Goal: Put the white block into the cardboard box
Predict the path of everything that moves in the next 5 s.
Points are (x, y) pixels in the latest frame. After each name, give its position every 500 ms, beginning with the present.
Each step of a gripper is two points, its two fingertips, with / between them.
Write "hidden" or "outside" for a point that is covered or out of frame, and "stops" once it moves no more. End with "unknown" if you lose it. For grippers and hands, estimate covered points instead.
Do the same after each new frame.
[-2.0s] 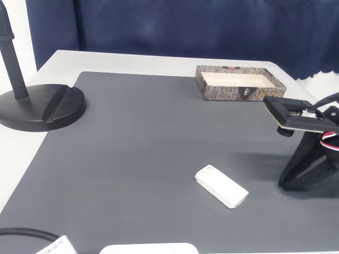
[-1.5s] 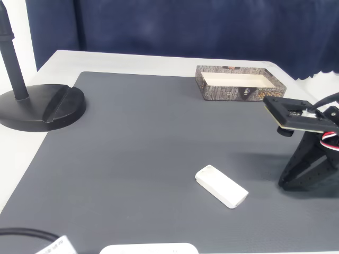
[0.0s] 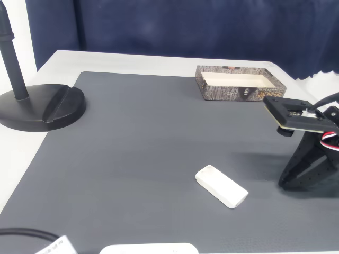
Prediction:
black robot gripper: (280, 184)/(284, 188) (280, 184)/(284, 188) (280, 184)/(284, 188) (280, 184)/(284, 188) (280, 184)/(284, 188) (280, 184)/(284, 188) (280, 184)/(284, 189) (280, 185)/(285, 189) (281, 186)/(285, 190) (280, 185)/(285, 189) (274, 173)/(278, 178)

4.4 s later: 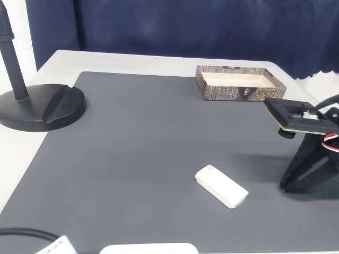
black robot gripper: (281, 187)/(286, 191) (275, 176)/(280, 180) (269, 164)/(273, 169) (255, 162)/(259, 166) (235, 165)/(239, 168) (216, 168)/(219, 171) (212, 166)/(216, 166) (229, 166)/(224, 161) (242, 166)/(235, 159) (244, 169)/(242, 159) (233, 175)/(243, 160)

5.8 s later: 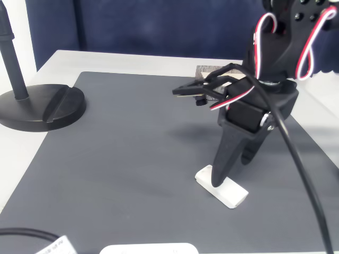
white rectangular block: (221, 186) (221, 186) (221, 186) (221, 186) (221, 186) (221, 186) (229, 179) (243, 168) (248, 142) (248, 106) (248, 70)
black robot gripper: (216, 185)/(245, 162) (212, 189)/(241, 166) (209, 193)/(237, 170) (206, 197)/(233, 174) (207, 196)/(231, 175) (209, 195)/(229, 177) (218, 187)/(236, 170) (231, 174)/(248, 159) (237, 146)/(253, 134) (239, 109)/(254, 99) (240, 71)/(255, 65)

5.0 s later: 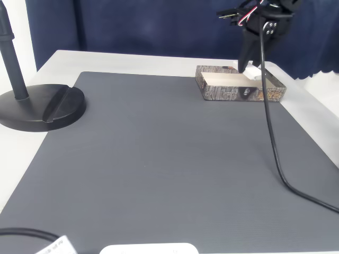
white rectangular block: (248, 70) (242, 70) (239, 69) (241, 68) (241, 72) (239, 77) (234, 81) (233, 84) (232, 87) stops
black robot gripper: (240, 71)/(255, 65) (234, 71)/(248, 65) (233, 72)/(243, 64) (240, 73)/(240, 62) (242, 77)/(237, 65) (240, 82)/(235, 70) (236, 85)/(230, 75) (238, 86)/(229, 75) (240, 87)/(228, 75) (242, 75)/(233, 66) (244, 60)/(240, 54)

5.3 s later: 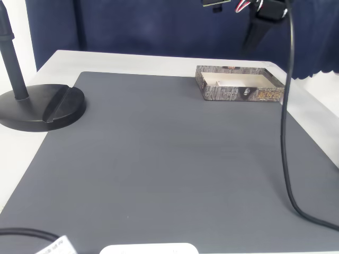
black robot gripper: (245, 50)/(245, 48) (254, 83)/(256, 84) (271, 117)/(275, 121) (298, 154)/(304, 159) (298, 169)/(303, 174) (288, 175)/(293, 179) (280, 177)/(285, 182) (278, 179)/(283, 184) stops

